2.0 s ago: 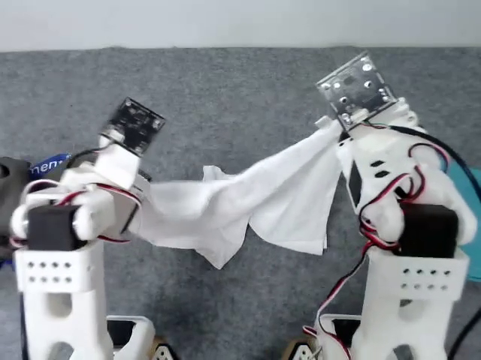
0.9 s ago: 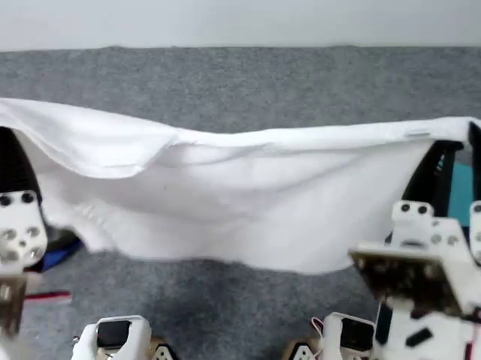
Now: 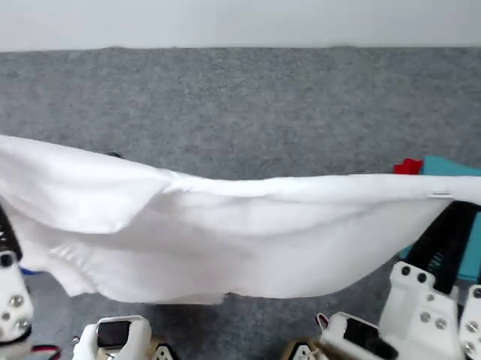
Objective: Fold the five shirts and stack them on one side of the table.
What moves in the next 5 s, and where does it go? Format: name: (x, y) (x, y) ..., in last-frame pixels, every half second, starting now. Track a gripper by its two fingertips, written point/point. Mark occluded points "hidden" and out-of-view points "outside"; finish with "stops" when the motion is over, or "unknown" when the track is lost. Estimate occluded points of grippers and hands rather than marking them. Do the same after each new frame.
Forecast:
white printed T-shirt: (216, 228) (239, 227) (267, 248) (272, 252) (272, 252) (272, 252) (267, 243) (255, 221) (242, 199) (243, 181) (243, 163)
left gripper: (0, 176)/(0, 178) (24, 77)/(32, 77) (80, 113)/(91, 117) (158, 159)/(174, 167) (210, 189)/(229, 205) (216, 194)/(229, 210) (205, 182)/(211, 188) (172, 138)/(178, 142) (138, 94)/(145, 97) (145, 78)/(152, 81) (152, 63)/(159, 66)
right gripper: (472, 197)/(479, 192) (435, 168)/(447, 158) (378, 158)/(385, 149) (369, 158)/(375, 150) (371, 160)/(377, 151) (371, 160)/(377, 151) (369, 155)/(375, 147) (364, 143)/(370, 135) (359, 131)/(365, 124) (355, 100)/(361, 93) (351, 69)/(357, 63)

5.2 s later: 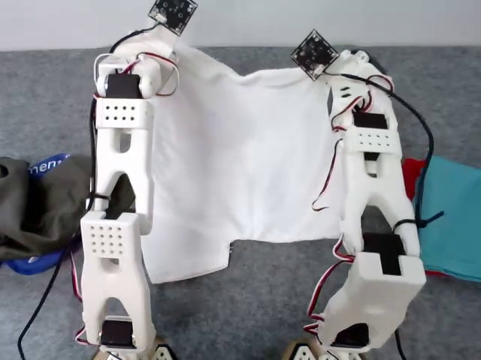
white printed T-shirt: (243, 156) (243, 173) (243, 186) (243, 197) (243, 203) stops
left gripper: (155, 57)/(162, 60) (157, 98)/(164, 101) (160, 137)/(166, 139) (152, 195)/(157, 198) (145, 229)/(152, 233) (140, 246)/(149, 253) (138, 242)/(149, 251) (142, 207)/(154, 216) (145, 177)/(157, 185) (142, 163)/(155, 170) (145, 165)/(155, 170)
right gripper: (349, 57)/(356, 51) (337, 91)/(343, 86) (340, 143)/(347, 140) (352, 181)/(359, 178) (357, 200)/(364, 197) (358, 208)/(365, 204) (353, 204)/(361, 200) (340, 184)/(349, 180) (329, 167)/(339, 162) (327, 159)/(336, 155) (325, 162)/(334, 159)

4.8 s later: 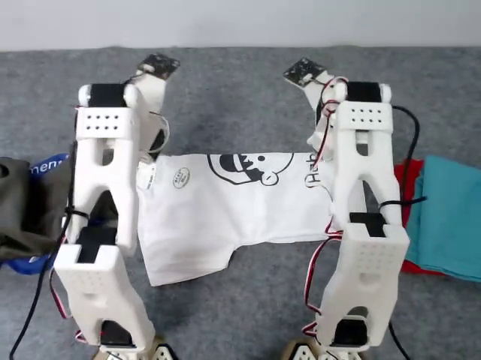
left gripper: (141, 155)/(153, 161) (151, 180)/(159, 183) (149, 168)/(157, 171) (123, 157)/(133, 161) (84, 151)/(97, 155) outside outside outside outside outside outside
right gripper: (325, 155)/(335, 151) (323, 173)/(331, 170) (323, 173)/(331, 170) (318, 171)/(327, 168) (267, 195)/(274, 189) (190, 239)/(194, 230) (169, 252)/(173, 240) (162, 261)/(168, 246) (160, 262)/(167, 247) (169, 270)/(176, 250) (176, 277)/(183, 255)

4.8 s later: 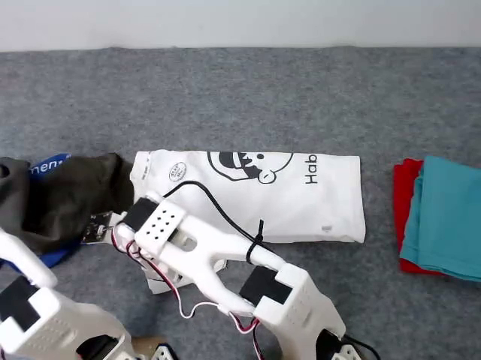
white printed T-shirt: (239, 205) (239, 205) (237, 207) (236, 208) (241, 201) (245, 198) stops
right gripper: (176, 275)/(183, 251) (176, 280)/(183, 260) (175, 272)/(179, 260) (174, 261)/(177, 254) (182, 223)/(185, 216) (184, 196)/(187, 189) (192, 200)/(195, 193) (205, 204)/(208, 197) (205, 204)/(208, 197) (201, 203)/(204, 196) (190, 193)/(193, 187)

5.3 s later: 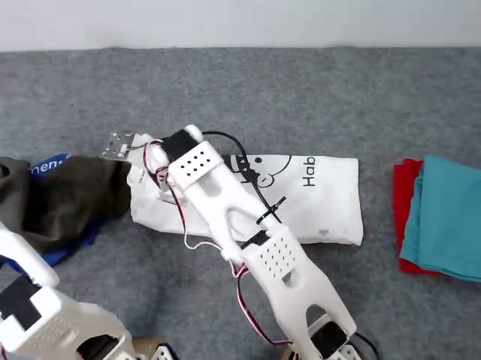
white printed T-shirt: (246, 198) (246, 198) (246, 198) (246, 198) (246, 198) (247, 198) (283, 201) (256, 201) (235, 199) (225, 198) (224, 197)
right gripper: (180, 188)/(185, 178) (193, 178)/(201, 167) (259, 181)/(271, 174) (320, 194)/(339, 192) (333, 206)/(350, 205) (341, 209)/(349, 209) (379, 207)/(386, 209) (296, 203)/(302, 200) (228, 196)/(234, 191) (193, 192)/(198, 187) (204, 187)/(210, 181)

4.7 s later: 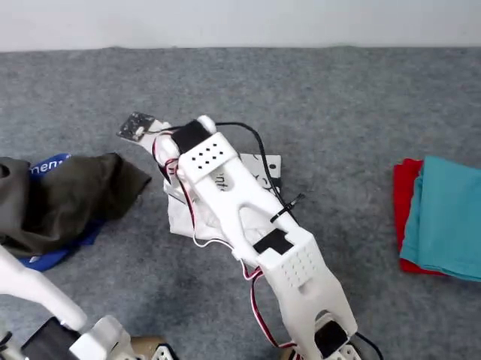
right gripper: (185, 192)/(190, 187) (217, 184)/(224, 178) (207, 196)/(213, 189) (197, 208)/(203, 200) (173, 234)/(178, 227) (201, 211)/(207, 205) (252, 224)/(259, 219) (256, 236)/(264, 232) (248, 191)/(255, 187) (261, 174)/(269, 170) (271, 164)/(279, 160)

